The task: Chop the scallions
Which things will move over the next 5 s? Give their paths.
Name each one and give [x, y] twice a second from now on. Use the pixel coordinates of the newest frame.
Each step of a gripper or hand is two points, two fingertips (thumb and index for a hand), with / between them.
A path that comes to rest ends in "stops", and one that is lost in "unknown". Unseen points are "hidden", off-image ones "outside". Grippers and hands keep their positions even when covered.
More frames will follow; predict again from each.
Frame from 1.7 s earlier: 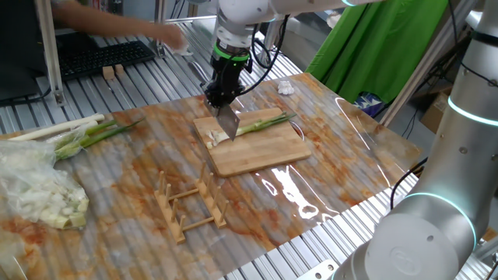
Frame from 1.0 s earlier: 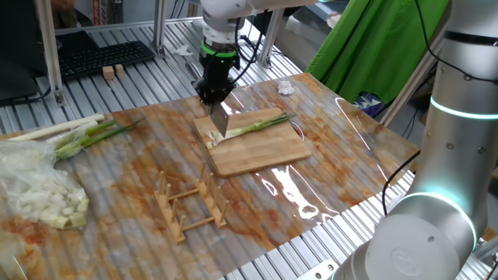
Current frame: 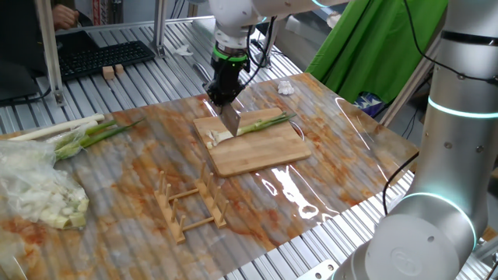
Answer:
steel cleaver: [222, 105] [224, 111] [225, 116] [225, 119] [222, 123] [220, 127] [221, 127] [224, 124] [228, 120] [227, 123] [223, 129]
gripper: [219, 113]/[219, 113] [221, 119]/[221, 119] [224, 123]/[224, 123] [224, 126]/[224, 126] [217, 135]/[218, 135] [218, 136]/[218, 136] [219, 134]/[219, 134] [224, 128]/[225, 128] [226, 127]/[226, 127] [225, 129]/[225, 129] [221, 136]/[221, 136]

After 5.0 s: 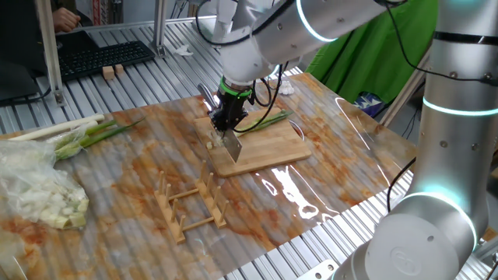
steel cleaver: [223, 129] [225, 129] [230, 122] [232, 118] [231, 117] [231, 117] [229, 118] [228, 115] [226, 113] [225, 111] [224, 108]
trimmed scallion: [252, 126] [253, 126] [253, 126] [253, 126] [253, 126] [253, 126] [254, 125] [256, 125] [258, 124] [260, 123] [262, 122]
gripper: [221, 136]/[222, 136] [223, 137]/[223, 137] [229, 127]/[229, 127] [229, 125]/[229, 125] [228, 125]/[228, 125] [229, 126]/[229, 126] [223, 135]/[223, 135] [221, 135]/[222, 135] [220, 131]/[220, 131] [219, 124]/[219, 124] [218, 116]/[219, 116]

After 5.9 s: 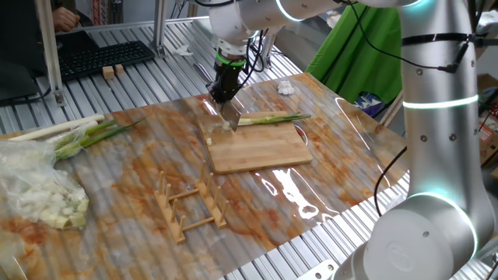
steel cleaver: [222, 104] [222, 105] [225, 114] [226, 122] [226, 120] [229, 111] [233, 101] [233, 99] [233, 101] [231, 101] [229, 98]
trimmed scallion: [265, 121] [265, 121] [265, 121] [265, 121] [265, 121] [265, 121] [265, 121] [261, 127] [258, 131] stops
human hand: [75, 19]/[79, 19] [75, 19]/[79, 19] [75, 19]/[79, 19] [77, 13]/[82, 11] [136, 45]/[145, 42] [218, 94]/[231, 94] [232, 107]/[245, 110] [232, 124]/[246, 126] [221, 113]/[234, 113] [170, 54]/[181, 51] [107, 15]/[115, 11]
gripper: [219, 109]/[219, 109] [219, 113]/[219, 113] [224, 126]/[225, 126] [224, 131]/[224, 131] [221, 132]/[222, 132] [227, 117]/[228, 117] [227, 104]/[228, 104] stops

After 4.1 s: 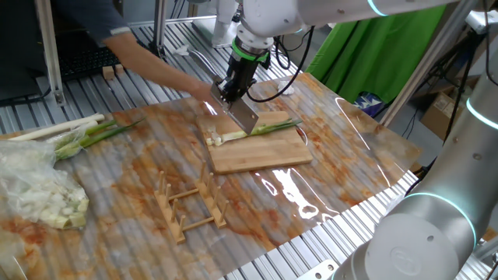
steel cleaver: [233, 102] [231, 101] [228, 97] [230, 99] [231, 104] [231, 110] [231, 117] [231, 121] [230, 125] stops
human hand: [218, 106]/[231, 107] [158, 41]/[168, 37] [94, 11]/[101, 7] [86, 12]/[92, 10] [87, 15]/[94, 14] [87, 17]/[93, 16] stops
gripper: [226, 108]/[227, 108] [227, 107]/[227, 107] [226, 104]/[226, 104] [226, 105]/[226, 105] [228, 111]/[229, 111] [229, 119]/[229, 119] [229, 124]/[229, 124] [231, 128]/[231, 128] [230, 129]/[231, 129] [227, 136]/[227, 136] [228, 137]/[229, 137]

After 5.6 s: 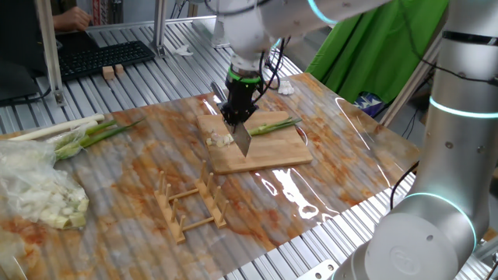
steel cleaver: [234, 124] [235, 123] [237, 121] [238, 119] [237, 121] [236, 122] [235, 123] [236, 121] [239, 117] [240, 115] [237, 119]
gripper: [232, 132]/[232, 132] [233, 129]/[233, 129] [234, 126]/[234, 126] [236, 127]/[236, 127] [233, 131]/[233, 131] [230, 135]/[231, 135] [230, 135]/[231, 135] [234, 130]/[234, 130] [237, 124]/[237, 124] stops

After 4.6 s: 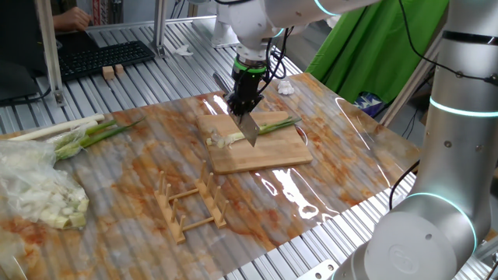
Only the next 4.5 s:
steel cleaver: [240, 114] [237, 120] [234, 117] [232, 114] [229, 111] [227, 109] [224, 106] [223, 104] [226, 107] [230, 110]
gripper: [238, 122]/[238, 122] [236, 127]/[236, 127] [231, 132]/[232, 132] [230, 130]/[230, 130] [227, 125]/[227, 125] [222, 116]/[223, 116] [220, 111]/[220, 111] [219, 109]/[219, 109] [222, 112]/[222, 112] [234, 123]/[234, 123]

